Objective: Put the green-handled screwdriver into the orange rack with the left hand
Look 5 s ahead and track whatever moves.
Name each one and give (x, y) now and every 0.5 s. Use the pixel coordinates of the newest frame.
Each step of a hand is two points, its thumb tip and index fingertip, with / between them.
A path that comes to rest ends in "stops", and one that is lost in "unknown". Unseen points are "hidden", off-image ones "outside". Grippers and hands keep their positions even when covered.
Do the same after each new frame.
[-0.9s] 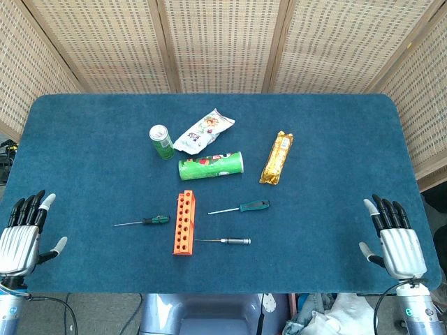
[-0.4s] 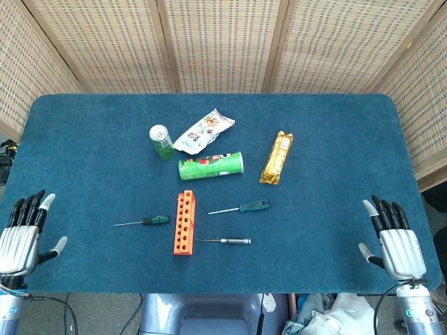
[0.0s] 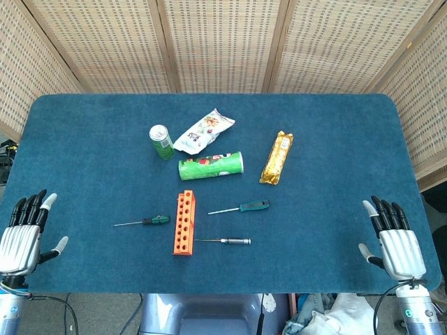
green-and-black-handled screwdriver: (147, 221) (147, 221) (147, 221) (147, 221) (147, 221) (147, 221) (147, 221) (146, 222) (140, 211) (154, 201) (172, 200)
left robot hand: (66, 238)/(55, 195) (72, 238)/(66, 200) (100, 225)/(99, 199) (133, 227)/(134, 205) (143, 225)/(145, 206) (152, 226)/(154, 208) (159, 228)/(160, 213) (160, 226)/(159, 214) (152, 215)/(150, 202) (160, 204)/(154, 191) (176, 205)/(172, 190)

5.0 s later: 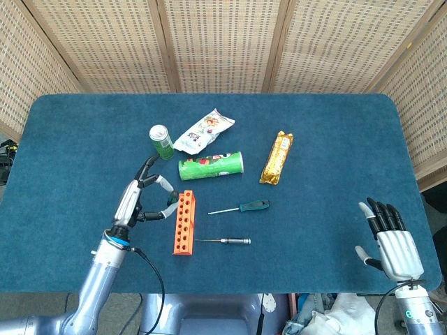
green-and-black-handled screwdriver: (172, 200) (184, 194) (187, 190) (189, 189) (190, 191) (190, 195) (187, 199) stops
left robot hand: (176, 205)/(172, 190) (187, 200)/(183, 186) (192, 195)/(186, 181) (193, 195)/(189, 181) (195, 196)/(190, 182) (194, 201)/(189, 187) (190, 204)/(186, 192) (187, 207)/(183, 195) (186, 208)/(183, 196) (183, 203)/(182, 193) (182, 199)/(183, 189)

